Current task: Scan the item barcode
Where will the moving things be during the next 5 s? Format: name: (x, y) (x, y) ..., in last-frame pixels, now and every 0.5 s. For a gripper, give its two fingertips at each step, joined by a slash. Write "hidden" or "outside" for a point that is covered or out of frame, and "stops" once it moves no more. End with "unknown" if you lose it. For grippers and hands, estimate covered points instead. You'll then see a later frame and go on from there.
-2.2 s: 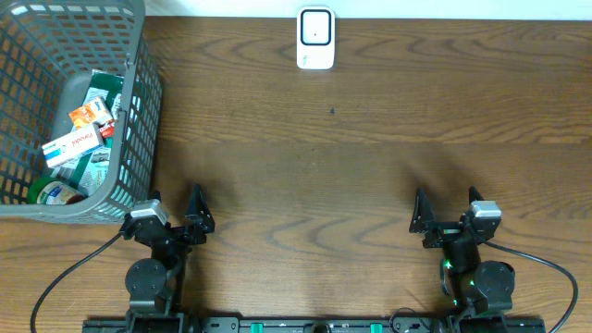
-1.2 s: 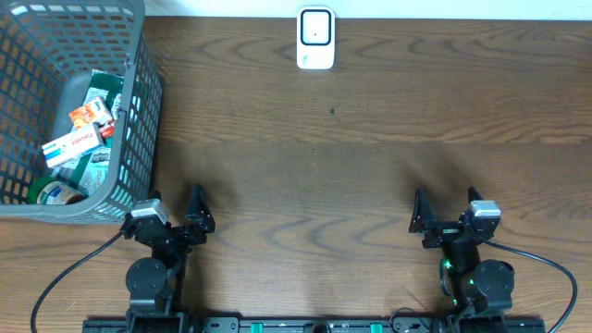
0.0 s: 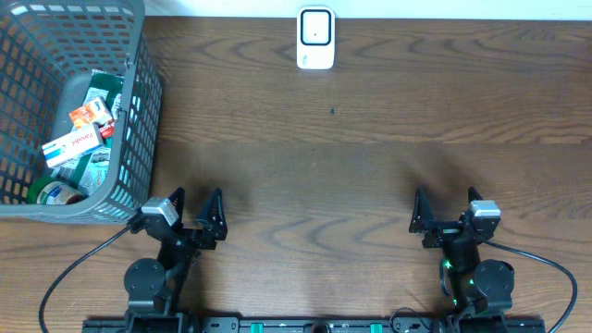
robot's left gripper: (183, 189)/(218, 189) (135, 126)/(185, 123) outside/(41, 38) outside (0, 91)/(52, 83) (41, 121)/(87, 123) (44, 136)/(89, 140) (54, 143)/(95, 146) (61, 127)/(103, 133) (69, 131)/(109, 138) (69, 141)/(107, 148)

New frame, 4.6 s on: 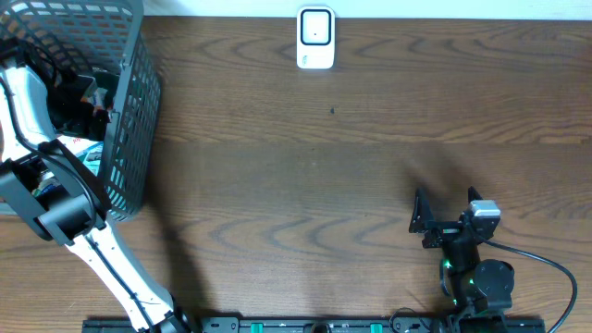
white Panadol box: (70, 145) (70, 150) (66, 148) (51, 135) (26, 112) hidden (243, 105) (247, 121) (250, 131) stops
robot's left gripper: (67, 131)/(107, 138) (69, 141)/(105, 147) (77, 141)/(95, 144) (58, 127)/(79, 129) (30, 68)/(57, 72) (128, 5)/(157, 20) (251, 63)/(267, 77) (264, 107)/(278, 119) (225, 27)/(265, 60) (4, 35)/(75, 47) (49, 76)/(97, 81)

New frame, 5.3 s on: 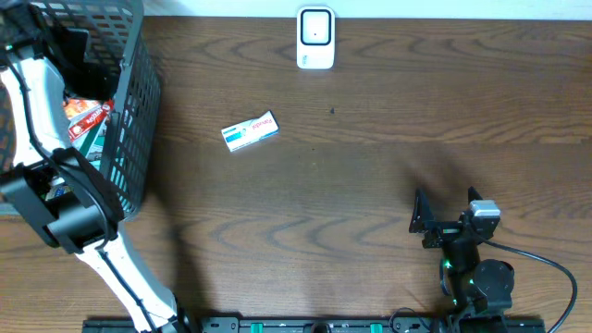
small orange box: (80, 103) (80, 103) (80, 105) (80, 105) hidden hidden (84, 92) hidden hidden hidden (77, 85)
robot's left gripper: (65, 87)/(108, 90) (87, 104)/(123, 109) (100, 101)/(120, 104) (115, 111)/(116, 111) (103, 97)/(105, 97) (74, 109)/(105, 113) (68, 128)/(100, 134) (74, 122)/(105, 129) (77, 108)/(109, 117) (92, 109)/(111, 117) (103, 110)/(104, 111)

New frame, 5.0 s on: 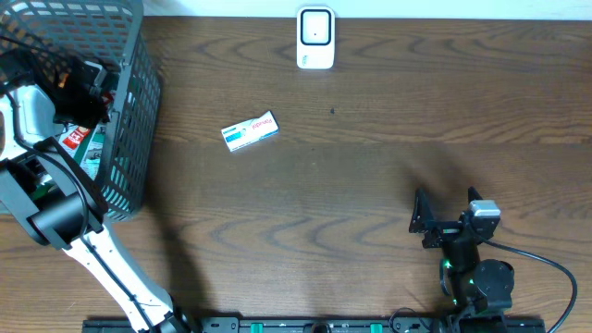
red stick sachet: (87, 121) (67, 99) (22, 71) (92, 58) (178, 72) (230, 93) (243, 107) (245, 112) stops
robot's left gripper: (103, 110)/(104, 111) (87, 98)/(89, 98) (26, 49)/(29, 49) (112, 38)/(114, 38) (206, 68)/(207, 68) (247, 97)/(248, 97) (227, 89)/(256, 94) outside (4, 59)/(57, 52) (57, 82)/(97, 78) (70, 88)/(107, 89)

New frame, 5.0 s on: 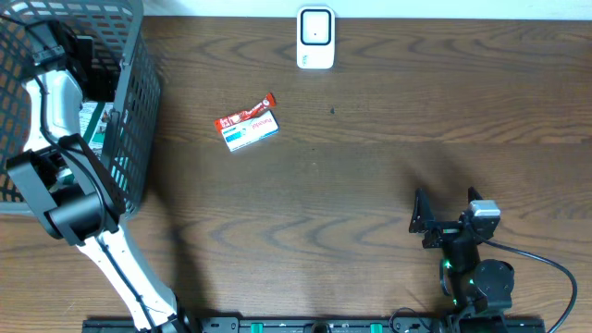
robot's left gripper: (70, 88)/(107, 89) (76, 89)/(100, 91) (85, 92)/(88, 92) (61, 74)/(63, 74) (69, 18)/(72, 18) (220, 54)/(223, 55) (262, 96)/(266, 98) (243, 55)/(272, 70) outside/(67, 28) outside/(50, 51) (56, 84)/(102, 87)

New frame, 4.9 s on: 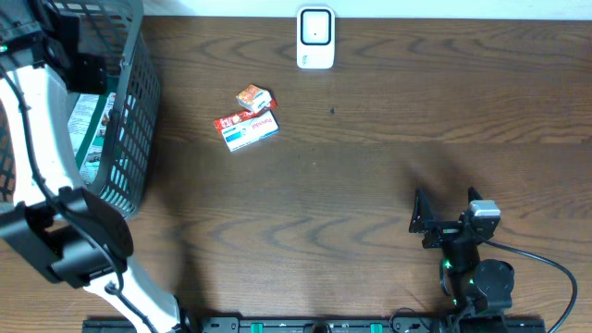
green and white flat packet: (85, 130) (85, 130) (85, 130) (85, 130) (85, 130) (84, 125) (64, 105) (67, 83) (136, 93) (206, 104) (248, 110)
robot's left gripper: (50, 78)/(98, 82) (64, 112)/(105, 111) (81, 115)/(119, 113) (87, 121)/(124, 120) (97, 123)/(120, 122) (105, 121)/(108, 121) (71, 87)/(73, 87) (2, 42)/(6, 42) (98, 33)/(102, 33) (214, 65)/(217, 65) (279, 84)/(282, 85)

